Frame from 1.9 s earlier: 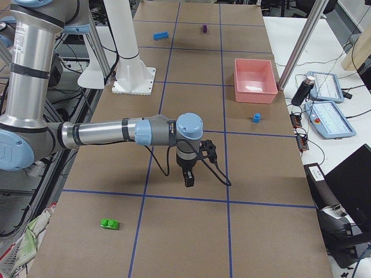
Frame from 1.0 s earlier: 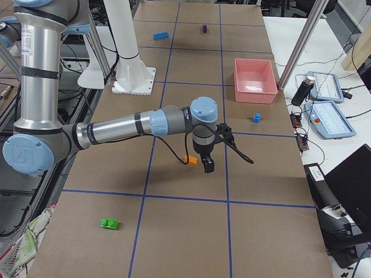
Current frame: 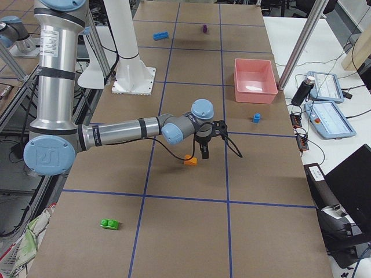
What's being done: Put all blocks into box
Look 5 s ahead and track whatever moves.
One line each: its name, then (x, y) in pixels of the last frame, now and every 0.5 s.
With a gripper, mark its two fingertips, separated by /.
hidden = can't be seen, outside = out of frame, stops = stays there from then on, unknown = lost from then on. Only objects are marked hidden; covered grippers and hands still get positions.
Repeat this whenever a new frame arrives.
orange block: (191, 160) (191, 160) (191, 160) (201, 146) (221, 118) (241, 92) (254, 77) (253, 82) (252, 86) (248, 89) (248, 89)
robot's left gripper: outside/(220, 3) outside/(220, 3) outside/(220, 3) outside/(220, 3) outside/(220, 3) outside/(220, 3) outside/(220, 3) outside/(221, 4) outside/(221, 5) (222, 9)/(217, 13) (212, 20)/(205, 23)
robot's right gripper: (202, 141)/(204, 157) (190, 147)/(190, 162) (187, 154)/(187, 167) (187, 154)/(188, 160) (211, 127)/(212, 132) (237, 90)/(237, 94) (252, 73)/(252, 77) (251, 80)/(251, 84) (250, 79)/(250, 87) (256, 66)/(257, 76) (250, 75)/(253, 85)

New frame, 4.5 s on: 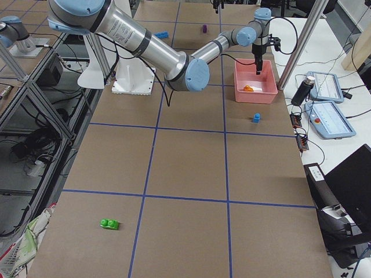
purple block: (205, 28) (205, 28) (205, 28) (205, 28) (204, 28) (204, 28) (204, 27) (208, 25) (224, 27) (242, 29) (250, 43)
robot's left gripper: (221, 10)/(216, 14) (211, 21)/(204, 24) (206, 26)/(198, 29) (206, 27)/(198, 30) (206, 29)/(200, 30) (206, 29)/(200, 31) (206, 29)/(203, 30) (212, 25)/(210, 27) (228, 23)/(227, 24) (250, 25)/(250, 26) (259, 41)/(260, 44)
robot's right gripper: (256, 66)/(258, 75) (249, 76)/(252, 87) (245, 82)/(249, 93) (245, 82)/(249, 93) (245, 82)/(249, 93) (245, 81)/(249, 92) (245, 83)/(249, 94) (247, 87)/(252, 98) (251, 97)/(256, 108) (255, 107)/(260, 118) (257, 110)/(263, 121)

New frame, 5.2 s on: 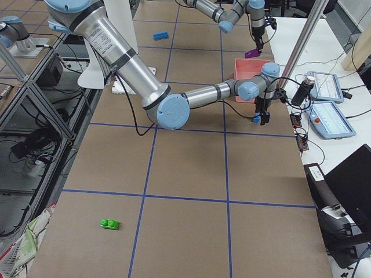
purple block: (252, 54) (250, 66) (248, 78) (248, 78) (248, 78) hidden (248, 78) stops
small blue block: (256, 118) (256, 118) (256, 118) (256, 119) (256, 118) (270, 106) (278, 91) (269, 90) (260, 89) stops
robot's left gripper: (258, 49)/(259, 52) (255, 61)/(256, 64) (253, 59)/(256, 66) (252, 60)/(256, 67) (252, 60)/(255, 68) (252, 60)/(254, 67) (249, 51)/(250, 58) (249, 40)/(248, 45) (244, 38)/(243, 43) (228, 31)/(226, 35) (206, 24)/(206, 29)
robot's right gripper: (257, 113)/(262, 124) (257, 111)/(260, 122) (259, 111)/(261, 122) (256, 110)/(257, 120) (256, 115)/(257, 119) (270, 105)/(270, 109) (279, 84)/(279, 89) (267, 77)/(266, 81) (265, 73)/(263, 83) (261, 68)/(261, 78) (256, 75)/(256, 86)

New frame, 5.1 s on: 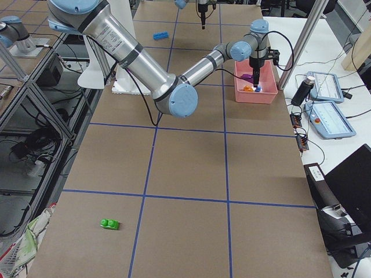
long blue block: (161, 36) (161, 36) (161, 36) (161, 36) (161, 36) (160, 36) (169, 36) (181, 38) (206, 43) (233, 48) (258, 54)
robot's left gripper: (201, 25)/(201, 30) (179, 30)/(180, 34) (167, 31)/(167, 37) (163, 32)/(163, 38) (163, 33)/(163, 37) (162, 34)/(162, 36) (165, 34)/(165, 35) (185, 37)/(186, 37) (212, 37)/(213, 38) (241, 45)/(243, 46) (256, 52)/(259, 54)
robot's right gripper: (255, 76)/(255, 87) (254, 78)/(254, 89) (254, 78)/(254, 89) (254, 78)/(254, 89) (254, 77)/(254, 88) (253, 77)/(254, 88) (254, 79)/(255, 90) (254, 85)/(256, 96) (255, 94)/(258, 106) (253, 102)/(256, 114) (246, 109)/(249, 121)

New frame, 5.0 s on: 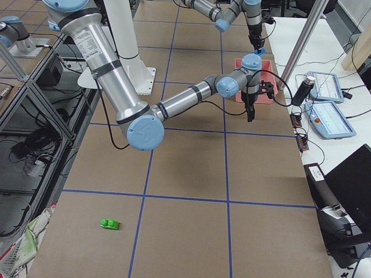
long blue block: (258, 53) (252, 71) (247, 87) stops
robot's left gripper: (256, 52)/(258, 53) (254, 61)/(257, 63) (248, 62)/(255, 67) (241, 50)/(243, 58) (241, 32)/(238, 40) (242, 18)/(238, 25) stops
robot's right gripper: (246, 108)/(249, 121) (241, 110)/(243, 123) (229, 120)/(231, 133) (203, 140)/(204, 156) (170, 165)/(169, 182) (137, 195)/(134, 215) (119, 212)/(114, 233) (116, 213)/(112, 234) (112, 213)/(108, 233) (110, 217)/(107, 233) (112, 221)/(111, 229)

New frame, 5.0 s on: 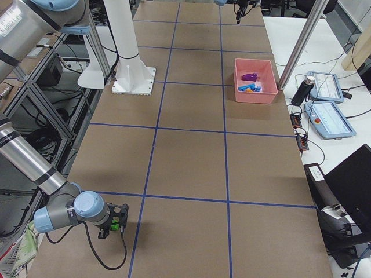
green block: (111, 225) (116, 226) (152, 199) (192, 170) (232, 141) (245, 112) (249, 97) (251, 93) (253, 90) hidden hidden
robot's left gripper: (241, 17)/(237, 24) (241, 18)/(237, 24) (239, 17)/(234, 24) (232, 16)/(228, 22) (226, 7)/(223, 13) outside/(211, 2) outside stops
robot's right gripper: (112, 220)/(110, 229) (119, 222)/(118, 230) (150, 209)/(150, 217) (201, 179)/(202, 186) (233, 140)/(235, 146) (246, 107)/(247, 112) (251, 83)/(251, 87) (254, 79)/(254, 82) (255, 81)/(255, 86) (261, 81)/(262, 91) (256, 100)/(260, 112)

